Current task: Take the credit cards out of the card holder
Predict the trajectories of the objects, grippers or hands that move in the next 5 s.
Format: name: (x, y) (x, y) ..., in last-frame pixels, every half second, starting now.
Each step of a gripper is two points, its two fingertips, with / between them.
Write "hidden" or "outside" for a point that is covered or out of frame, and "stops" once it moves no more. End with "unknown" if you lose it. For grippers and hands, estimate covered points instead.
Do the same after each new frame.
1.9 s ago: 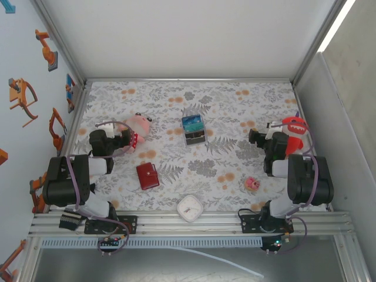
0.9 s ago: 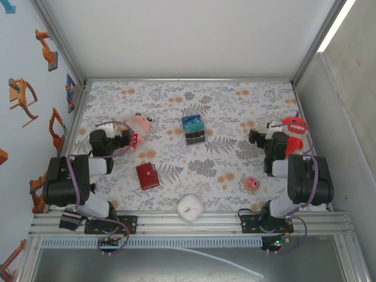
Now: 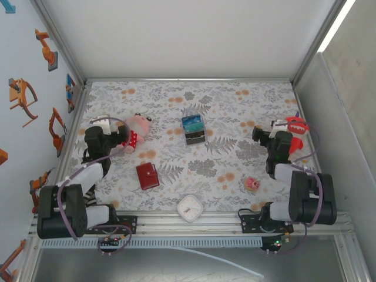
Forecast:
red card holder: (147, 176) (147, 176) (147, 176) (147, 176) (147, 176) (147, 176) (148, 176) (151, 172) (158, 164) (168, 154) (175, 148)
robot's left gripper: (102, 126)/(123, 124) (110, 133)/(131, 129) (130, 155)/(149, 151) (136, 167)/(156, 163) (140, 173)/(159, 168) (138, 176)/(158, 173) (139, 178)/(159, 175) (144, 174)/(160, 172) (153, 166)/(166, 165) (163, 155)/(176, 158) (171, 149)/(182, 154)
robot's right gripper: (260, 126)/(280, 130) (255, 124)/(275, 128) (242, 132)/(264, 135) (242, 133)/(264, 137) (242, 133)/(263, 138) (242, 132)/(263, 137) (243, 132)/(264, 137) (243, 131)/(264, 137) (233, 135)/(251, 142) (205, 136)/(216, 141) (182, 135)/(191, 137)

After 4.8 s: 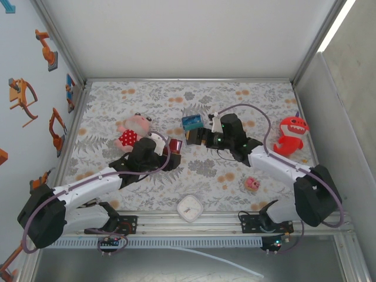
red card holder: (174, 150) (177, 146) (181, 143) (184, 140) (194, 134) (201, 129) (197, 135) (190, 136) (189, 135) stops
robot's left gripper: (168, 150)/(180, 155) (173, 146)/(185, 152) (175, 143)/(188, 149) (172, 135)/(188, 143) (155, 129)/(173, 135) (153, 129)/(167, 130) (168, 132)/(177, 136) (180, 138)/(183, 142) (184, 143)/(187, 148) stops
robot's right gripper: (187, 135)/(197, 138) (178, 139)/(187, 140) (176, 139)/(181, 139) (184, 133)/(186, 133) (198, 125)/(200, 125) (203, 123)/(205, 123) (197, 129)/(199, 128) (190, 129)/(191, 129) (188, 128)/(188, 128) stops

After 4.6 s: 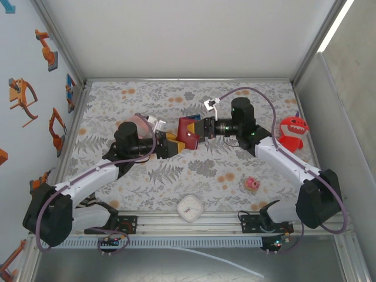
red card holder: (188, 133) (188, 133) (187, 132) (187, 132) (190, 134) (183, 130) (178, 128) (176, 128) (173, 129) stops
robot's left gripper: (182, 140)/(185, 146) (183, 143)/(184, 146) (185, 142)/(185, 146) (186, 142)/(186, 143) (187, 143)/(188, 144) (180, 138)/(182, 139) (173, 135)/(175, 136) stops
robot's right gripper: (188, 127)/(189, 126) (187, 126)/(188, 126) (188, 126)/(188, 125) (188, 126)/(188, 126) (192, 128)/(194, 127) (201, 128)/(209, 128) (190, 131)/(196, 131) (182, 132)/(188, 131) (172, 129)/(178, 129) stops

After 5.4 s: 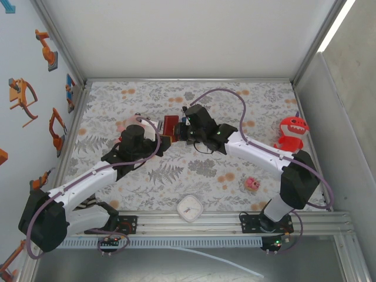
red card holder: (171, 128) (173, 129) (177, 127) (178, 126) (179, 126) (181, 125) (181, 125) (180, 124) (181, 122) stops
robot's left gripper: (170, 136)/(172, 137) (171, 137)/(173, 138) (175, 135)/(177, 136) (174, 133)/(175, 134) (177, 134)/(178, 134) (178, 135)/(179, 136) (179, 135)/(179, 135) (179, 134)/(179, 135) (179, 131)/(179, 132) stops
robot's right gripper: (175, 130)/(175, 130) (181, 130)/(181, 130) (188, 128)/(188, 128) (198, 126)/(203, 127) (192, 129)/(202, 128) (186, 133)/(194, 129) (179, 134)/(189, 130) (188, 128)/(192, 126) (192, 126)/(195, 124) stops

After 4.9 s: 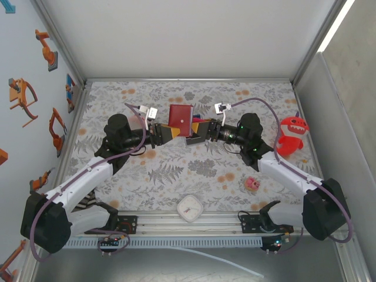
red card holder: (181, 120) (181, 120) (182, 120) (182, 120) (182, 121) (180, 124) (179, 126) (182, 127) (183, 126) (184, 127) (186, 127)
robot's left gripper: (179, 130)/(179, 131) (179, 131)/(180, 131) (180, 130)/(180, 131) (180, 131)/(180, 131) (181, 130)/(181, 131) (179, 133)/(183, 137) (179, 130)/(187, 135) (176, 130)/(188, 135) (177, 130)/(188, 135) (178, 131)/(189, 136) (180, 131)/(191, 136)
robot's right gripper: (192, 125)/(194, 123) (193, 126)/(194, 124) (193, 126)/(194, 125) (191, 127)/(193, 126) (190, 126)/(190, 126) (191, 128)/(191, 128) (187, 133)/(188, 132) (190, 134)/(191, 133) (194, 131)/(194, 131) (199, 131)/(199, 130) (198, 131)/(199, 130)

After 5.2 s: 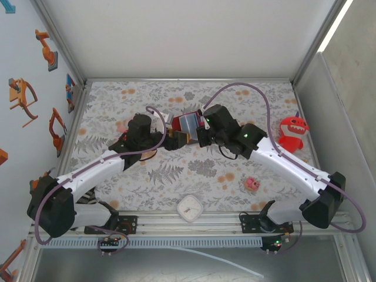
red card holder: (187, 127) (187, 126) (188, 127) (188, 127) (189, 126) (186, 126) (183, 125) (185, 130) (192, 141) (199, 153) (199, 160)
robot's left gripper: (182, 133)/(190, 136) (184, 134)/(187, 135) (185, 134)/(185, 134) (187, 135)/(187, 135) (184, 134)/(191, 139) (185, 133)/(189, 136) (184, 131)/(185, 131) (184, 131)/(185, 132) (187, 138)/(188, 138) (196, 158)/(197, 158) (198, 167)/(200, 167)
robot's right gripper: (199, 130)/(200, 130) (193, 132)/(194, 132) (195, 131)/(196, 131) (200, 129)/(200, 129) (203, 129)/(203, 129) (200, 128)/(200, 128) (197, 128)/(197, 128) (197, 124)/(198, 124) (204, 127)/(210, 128) (226, 136)/(238, 139) (226, 142)/(237, 145)

